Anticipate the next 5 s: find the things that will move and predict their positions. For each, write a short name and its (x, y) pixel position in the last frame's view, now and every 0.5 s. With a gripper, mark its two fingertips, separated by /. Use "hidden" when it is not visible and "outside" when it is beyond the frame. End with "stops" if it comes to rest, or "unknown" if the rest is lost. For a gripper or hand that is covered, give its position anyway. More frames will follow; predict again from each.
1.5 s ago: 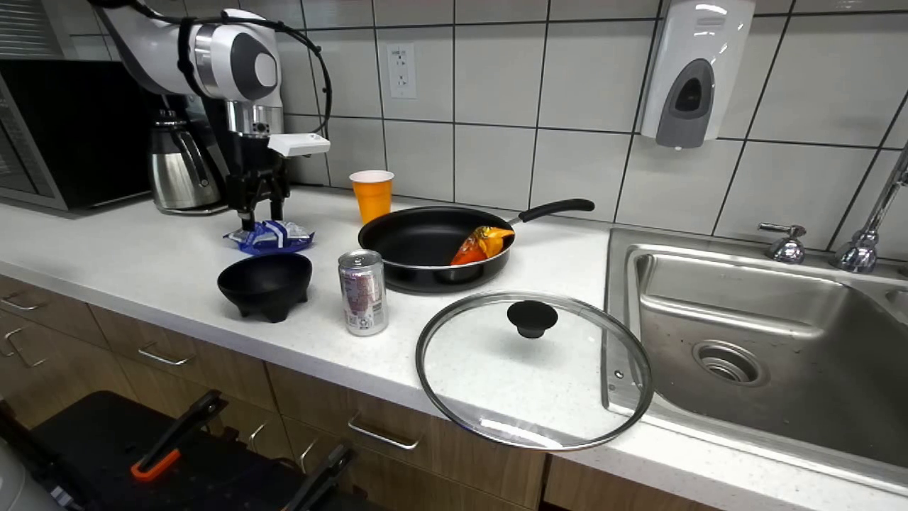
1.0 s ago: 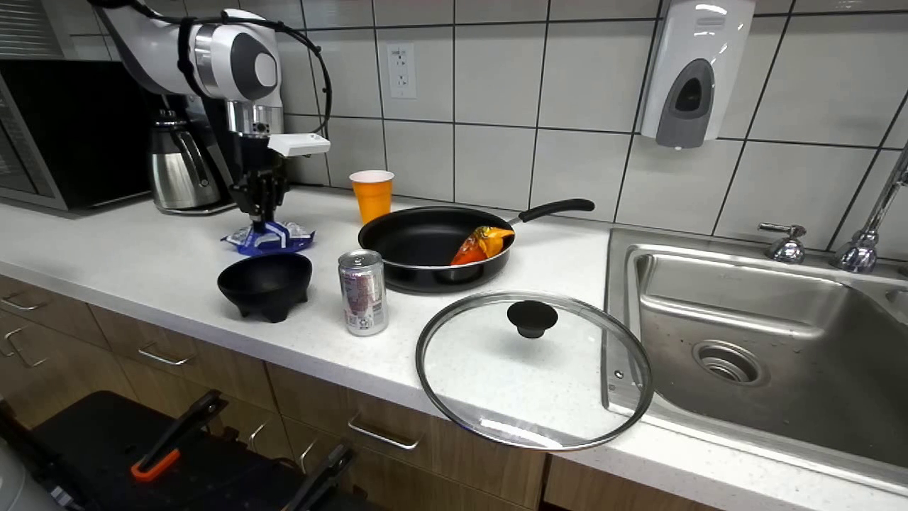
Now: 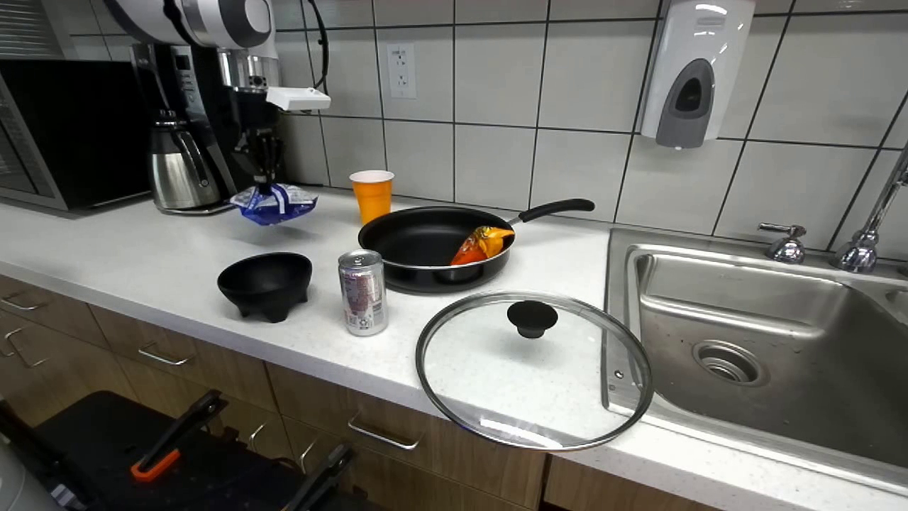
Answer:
blue snack bag: (272, 203) (311, 196) (350, 189) (377, 199) (411, 214) (432, 220) (442, 222) (442, 225) (438, 232) stops
gripper: (268, 193)/(268, 193) (297, 176)/(297, 176) (344, 178)/(344, 178) (372, 190)/(372, 190) (407, 203)/(407, 203) (427, 212)/(427, 212) (439, 213)/(439, 213) (438, 215)/(438, 215) (442, 205)/(434, 211) (428, 181)/(408, 192) (407, 174)/(380, 184)

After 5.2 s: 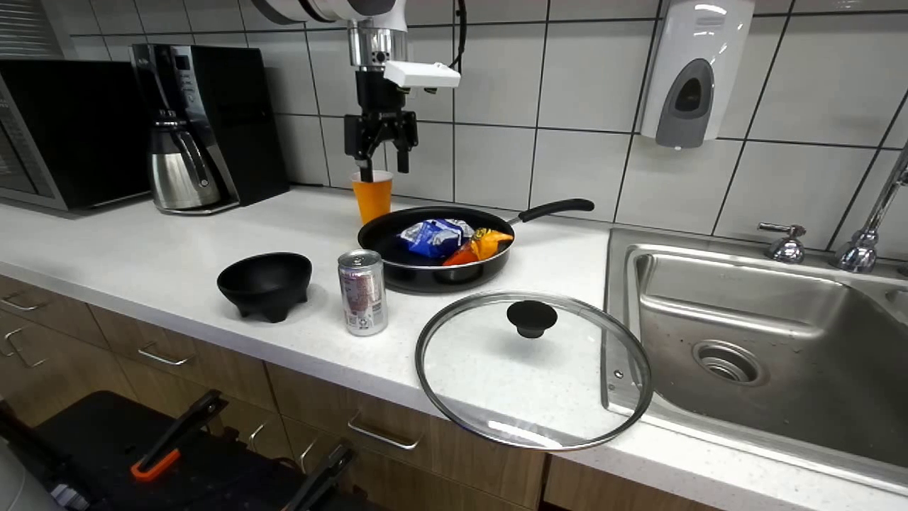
gripper: (402, 173)/(371, 182) (408, 174)/(365, 183) (415, 180)/(366, 190) (415, 181)/(366, 190) (415, 181)/(366, 191) (423, 186)/(371, 194) (463, 197)/(397, 201) (511, 215)/(433, 216) (542, 242)/(458, 236) (558, 274)/(476, 266) (568, 301)/(489, 292)

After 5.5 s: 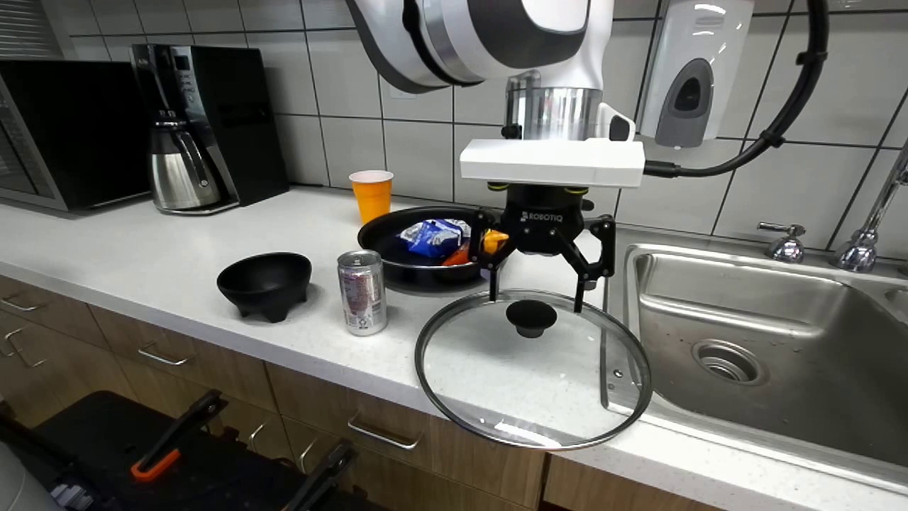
glass lid with black knob: (533, 369) (533, 369) (533, 369) (533, 369) (533, 369) (533, 369) (533, 369) (535, 369) (534, 368) (531, 357) (539, 336)
gripper: (575, 309)/(498, 301) (575, 311)/(498, 304) (574, 311)/(498, 304) (574, 311)/(498, 304) (571, 317)/(494, 309) (569, 324)/(494, 316) (570, 324)/(496, 318) (558, 329)/(508, 324) (558, 329)/(508, 324) (557, 315)/(505, 311) (564, 292)/(511, 290)

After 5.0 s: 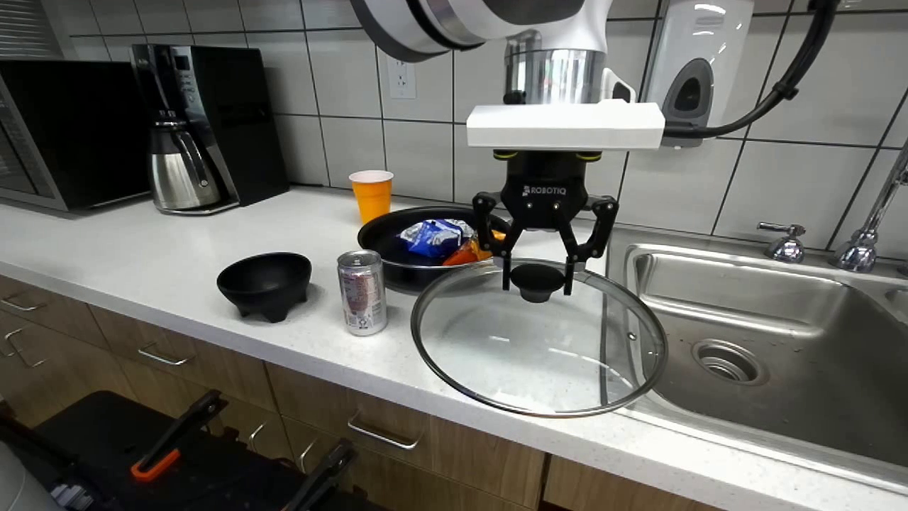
glass lid with black knob: (539, 336) (538, 312) (522, 283) (516, 261) (505, 242) (483, 231) (461, 226) (444, 225) (436, 226) stops
gripper: (564, 292)/(511, 290) (563, 271)/(511, 271) (542, 243)/(495, 246) (537, 223)/(495, 228) (523, 210)/(485, 216) (500, 201)/(465, 207) (479, 199)/(446, 204) (456, 195)/(424, 201) (453, 197)/(421, 202) stops

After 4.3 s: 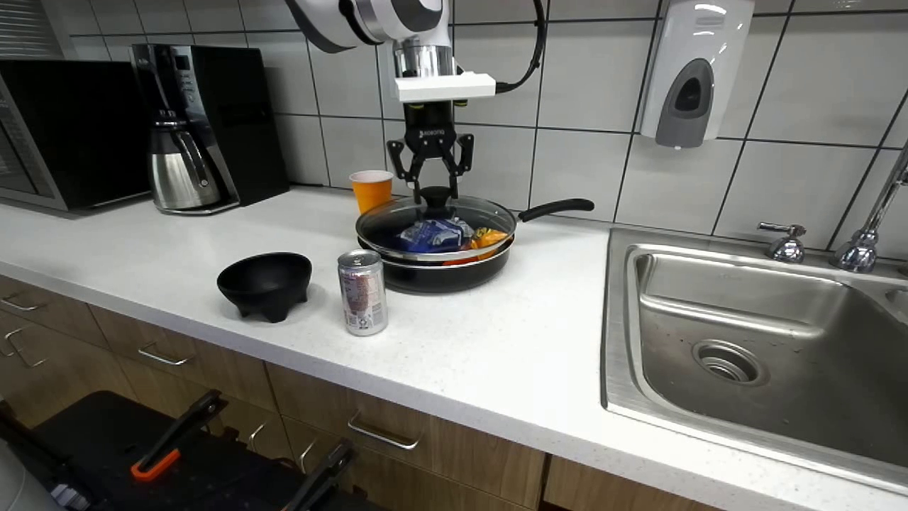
gripper: (453, 199)/(421, 204) (452, 201)/(420, 206) (450, 201)/(419, 206) (451, 203)/(420, 208) (452, 203)/(421, 208) (452, 205)/(421, 211) (458, 194)/(416, 203) (467, 183)/(420, 192) (469, 186)/(419, 193) (466, 192)/(412, 196) (459, 199)/(400, 202)

